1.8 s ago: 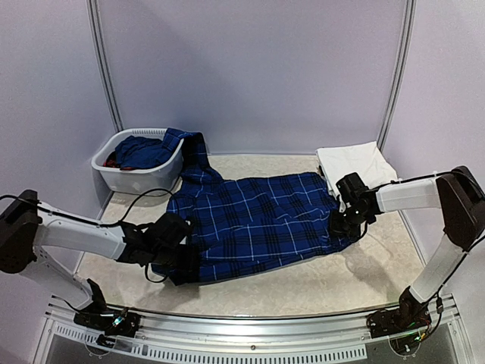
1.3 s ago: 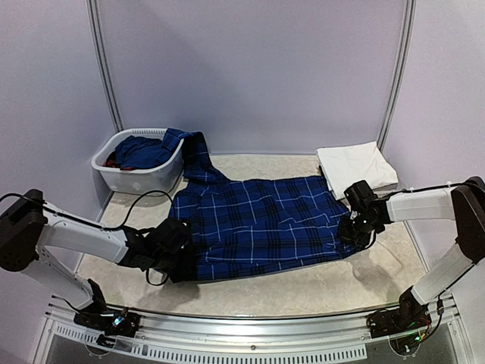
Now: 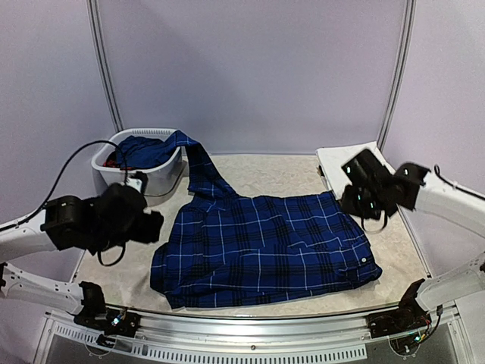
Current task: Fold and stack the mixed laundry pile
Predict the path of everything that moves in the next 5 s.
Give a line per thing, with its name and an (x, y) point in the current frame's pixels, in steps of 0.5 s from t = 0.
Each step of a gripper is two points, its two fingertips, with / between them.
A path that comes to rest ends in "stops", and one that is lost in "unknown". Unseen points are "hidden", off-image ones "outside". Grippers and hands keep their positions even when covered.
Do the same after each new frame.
blue plaid shirt: (256, 243) (256, 243) (256, 243) (256, 243) (253, 244) (249, 247) (247, 247) (247, 247) (247, 247) (246, 246) (243, 243)
robot's left gripper: (140, 215)/(163, 219) (167, 206)/(187, 208) (181, 198)/(197, 200) (181, 209)/(192, 211) (187, 210)/(187, 210) (173, 218)/(173, 218) (173, 220)/(173, 220) (173, 220)/(173, 220) (173, 220)/(173, 220) (173, 212)/(173, 212) (170, 201)/(170, 201)
robot's right gripper: (347, 204)/(353, 206) (315, 187)/(332, 188) (312, 190)/(329, 190) (311, 192)/(328, 192) (309, 188)/(326, 188) (299, 175)/(316, 177) (293, 186)/(307, 189) (294, 191)/(303, 192) (297, 193)/(297, 193) stops

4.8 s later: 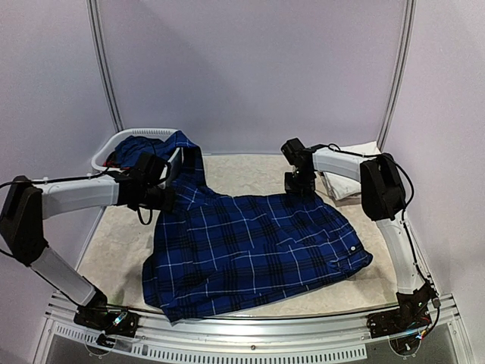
blue plaid shirt: (243, 243) (244, 243) (244, 243) (244, 249) (244, 257) (245, 259) (247, 260) (247, 260) (248, 261) stops
robot's left gripper: (169, 201)/(169, 201) (172, 209)/(172, 209) (168, 210)/(168, 210) (166, 223)/(166, 223) (169, 240)/(169, 240) (172, 258)/(175, 260) (170, 241)/(185, 248) (181, 236)/(191, 240) (183, 258)/(189, 261) (180, 252)/(187, 255) (162, 212)/(180, 213)
robot's right gripper: (296, 192)/(296, 192) (301, 188)/(301, 188) (310, 189)/(310, 189) (319, 199)/(319, 199) (323, 213)/(323, 213) (329, 222)/(335, 223) (323, 195)/(330, 196) (308, 220)/(309, 220) (318, 236)/(319, 236) (304, 217)/(306, 217) (276, 204)/(280, 205)

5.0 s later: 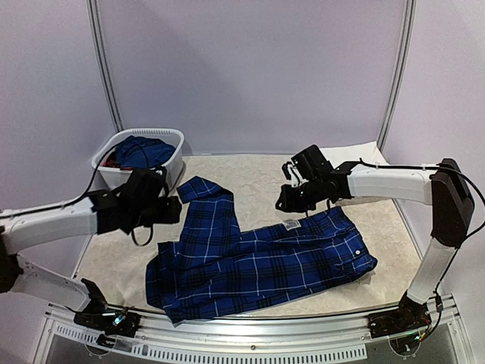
robot's left gripper: (163, 207)/(181, 207) (180, 199)/(194, 197) (179, 199)/(192, 197) (180, 200)/(190, 199) (185, 197)/(185, 197) (186, 187)/(186, 187) (195, 168)/(195, 168) (206, 177)/(206, 177) (213, 189)/(213, 189) (225, 209)/(225, 209) (285, 198)/(285, 198)
robot's right gripper: (276, 207)/(281, 207) (285, 221)/(295, 221) (287, 222)/(296, 222) (287, 222)/(296, 222) (288, 223)/(296, 223) (293, 221)/(301, 221) (299, 199)/(309, 199) (303, 184)/(313, 183) (309, 178)/(318, 176) (310, 177)/(320, 175) (330, 163)/(344, 163)

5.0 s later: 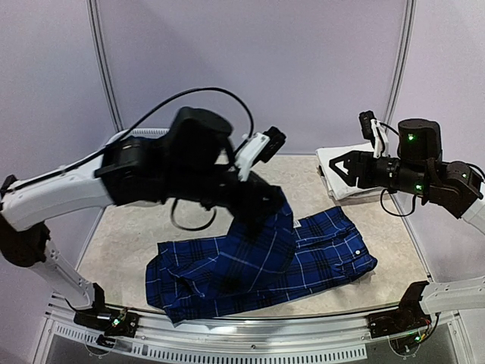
robot's left gripper: (283, 200)/(283, 200) (308, 193)/(308, 193) (323, 220)/(323, 220) (306, 217)/(322, 225) (228, 200)/(247, 210) (195, 241)/(207, 246) (200, 250)/(208, 252) (204, 254)/(208, 254) (195, 255)/(210, 258) (198, 259)/(198, 259) (190, 244)/(191, 244)
robot's right gripper: (330, 163)/(344, 164) (336, 169)/(350, 169) (344, 177)/(359, 178) (339, 188)/(354, 189) (324, 206)/(338, 207) (308, 207)/(320, 207) (306, 208)/(318, 209) (305, 210)/(318, 211) (305, 210)/(317, 211) (305, 211)/(317, 211) (304, 207)/(316, 207)

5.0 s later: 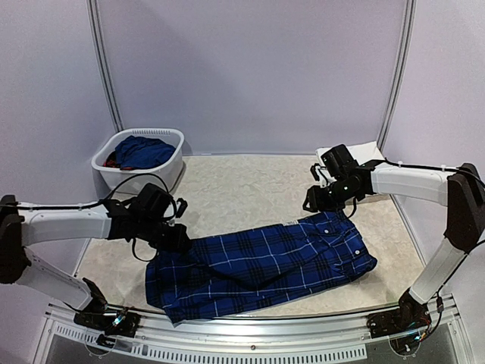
blue plaid shirt: (258, 270) (258, 270) (262, 263) (267, 254) (273, 244) (285, 233) (291, 228) stops
robot's left gripper: (189, 245)/(191, 245) (159, 237)/(178, 240) (159, 247)/(175, 252) (144, 236)/(160, 239) (141, 233)/(158, 236) (151, 233)/(169, 237) (176, 246)/(194, 249) (204, 244)/(219, 244) (219, 238)/(232, 235) (226, 235)/(229, 234) (226, 233)/(226, 233)
robot's right gripper: (304, 207)/(316, 207) (279, 210)/(291, 209) (230, 241)/(235, 238) (207, 276)/(209, 274) (219, 241)/(222, 241) (235, 201)/(238, 202) (237, 159)/(241, 159) (273, 177)/(279, 176) (301, 178)/(307, 178) (320, 209)/(326, 209) (326, 226)/(330, 226)

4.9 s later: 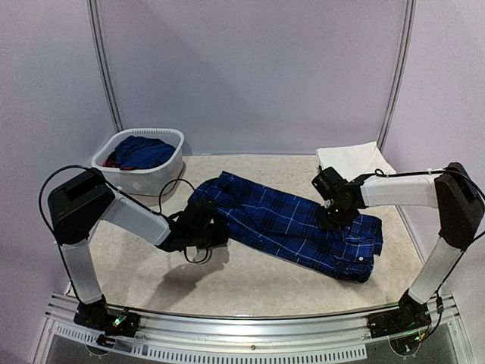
blue plaid shirt: (290, 228) (288, 228) (282, 231) (273, 237) (259, 242) (248, 239) stops
robot's left gripper: (227, 233)/(227, 233) (223, 231)/(223, 231) (213, 226)/(213, 226) (204, 210)/(204, 210) (207, 198)/(207, 198) (196, 184)/(201, 185) (184, 185)/(198, 186) (178, 193)/(195, 196) (198, 223)/(214, 233) (225, 243)/(233, 266) (239, 250)/(233, 271)
robot's right gripper: (326, 225)/(329, 224) (322, 233)/(324, 233) (311, 236)/(311, 236) (292, 249)/(292, 249) (266, 256)/(266, 256) (250, 224)/(250, 224) (250, 231)/(264, 229) (263, 238)/(276, 234) (265, 242)/(278, 238) (300, 225)/(313, 223) (317, 218)/(330, 217)

